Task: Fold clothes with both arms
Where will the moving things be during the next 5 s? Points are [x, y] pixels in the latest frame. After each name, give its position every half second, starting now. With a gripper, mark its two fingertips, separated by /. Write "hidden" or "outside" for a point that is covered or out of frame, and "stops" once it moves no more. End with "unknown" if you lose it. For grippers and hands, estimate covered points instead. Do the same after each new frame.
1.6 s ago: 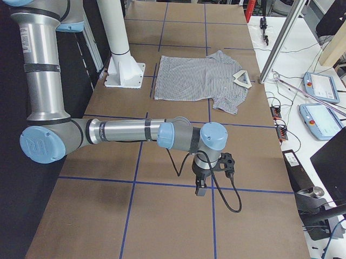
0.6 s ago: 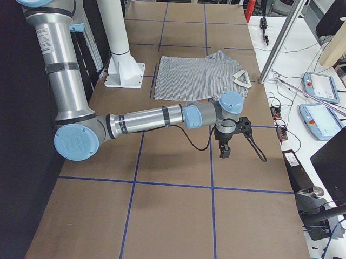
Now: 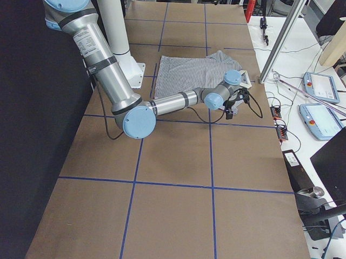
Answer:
robot's right gripper: [224, 105]/[227, 117] [223, 103]/[226, 115] [227, 103]/[230, 114] [234, 103]/[237, 114] [232, 106]/[234, 116] [232, 107]/[235, 116] [232, 109]/[234, 117] [233, 111]/[234, 113] [234, 107]/[234, 107] [232, 90]/[232, 90] [230, 79]/[230, 79]

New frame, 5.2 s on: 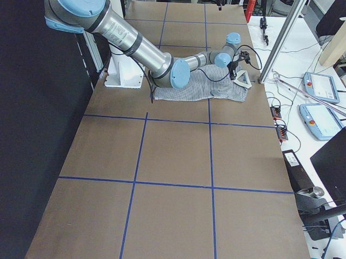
robot's left gripper: [223, 7]/[220, 11] [224, 9]/[221, 13] [221, 24]/[221, 29] [220, 41]/[222, 46] [219, 47]/[221, 53] [218, 49]/[220, 55] [218, 51]/[220, 55] [219, 53]/[219, 53] [221, 53]/[221, 54] [222, 64]/[222, 64] [224, 67]/[225, 67]
robot's right gripper: [231, 78]/[232, 79] [230, 73]/[233, 81] [227, 70]/[229, 79] [216, 72]/[216, 82] [213, 74]/[213, 85] [213, 74]/[214, 85] [214, 74]/[214, 85] [214, 75]/[214, 86] [214, 77]/[214, 87] [214, 79]/[214, 90] [213, 80]/[214, 91]

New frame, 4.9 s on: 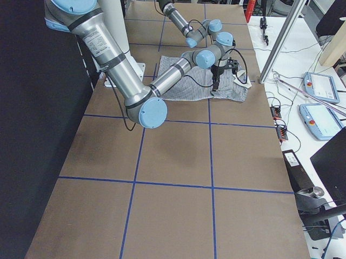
robot's left gripper: [224, 67]/[224, 67] [223, 64]/[226, 68] [211, 55]/[213, 60] [200, 38]/[200, 42] [198, 35]/[198, 39] [198, 35]/[198, 39] [198, 35]/[198, 39] [198, 36]/[198, 39] [193, 40]/[194, 44] [177, 47]/[180, 52] [166, 53]/[169, 59]
robot's right gripper: [213, 80]/[214, 91] [213, 81]/[213, 92] [198, 84]/[197, 95] [172, 87]/[169, 98] [162, 90]/[159, 99] [160, 93]/[156, 102] [158, 96]/[156, 101] [157, 97]/[157, 98] [157, 93]/[157, 93] [158, 89]/[158, 89] [159, 88]/[159, 88]

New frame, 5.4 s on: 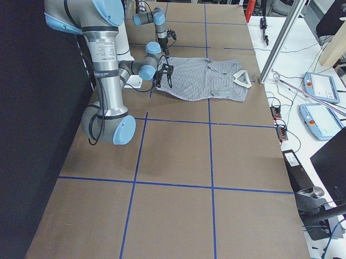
striped polo shirt: [201, 79] [201, 79] [201, 79] [201, 78] [199, 78] [194, 77] [189, 76] [192, 78] [194, 78] [197, 79] [199, 79]
robot's left gripper: [164, 53]/[167, 59] [163, 54]/[166, 60] [163, 55]/[165, 60] [163, 57]/[164, 60] [163, 57]/[163, 57] [160, 53]/[160, 54] [149, 48]/[149, 48] [147, 46]/[147, 47] [179, 46]/[179, 46] [183, 48]/[183, 48] [190, 48]/[190, 48]
robot's right gripper: [159, 87]/[159, 87] [159, 87]/[159, 87] [159, 87]/[159, 87] [159, 87]/[159, 87] [159, 87]/[159, 87] [156, 86]/[156, 87] [142, 81]/[142, 81] [146, 79]/[146, 79] [186, 83]/[186, 83] [191, 81]/[191, 81] [199, 81]/[199, 81]

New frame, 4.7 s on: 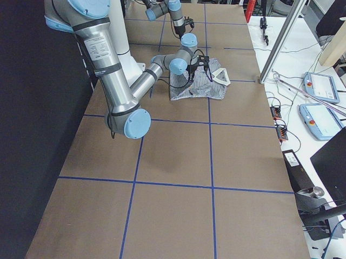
robot's left gripper: [184, 48]/[184, 49] [193, 47]/[193, 47] [199, 47]/[199, 48] [204, 49]/[205, 49] [210, 52]/[210, 52] [212, 53]/[212, 53] [212, 53]/[213, 53] [212, 51]/[214, 55] [209, 48]/[213, 53] [207, 44]/[210, 50] [207, 43]/[209, 48]
robot's right gripper: [193, 81]/[192, 81] [202, 82]/[202, 82] [212, 89]/[212, 89] [217, 92]/[217, 92] [220, 91]/[220, 91] [223, 92]/[223, 92] [223, 92]/[223, 93] [223, 89]/[223, 95] [218, 86]/[217, 97] [200, 90]/[198, 100] [189, 90]/[186, 100]

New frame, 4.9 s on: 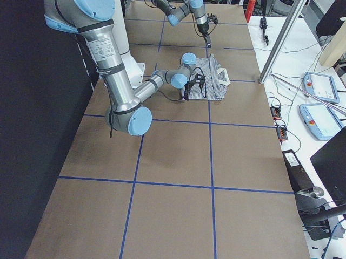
striped polo shirt: [204, 79] [204, 79] [201, 80] [192, 85] [182, 90] [172, 94] stops
robot's left gripper: [207, 43]/[209, 48] [206, 42]/[209, 47] [206, 41]/[208, 46] [205, 41]/[208, 46] [203, 39]/[206, 44] [200, 40]/[202, 45] [179, 53]/[182, 58] [161, 63]/[166, 69] [162, 65]/[167, 70] [163, 65]/[167, 70] [165, 68]/[165, 69]
robot's right gripper: [190, 90]/[187, 100] [185, 92]/[182, 101] [183, 96]/[183, 98] [178, 98]/[178, 98] [153, 103]/[153, 103] [138, 100]/[138, 101] [154, 85]/[150, 94] [168, 77]/[163, 88] stops

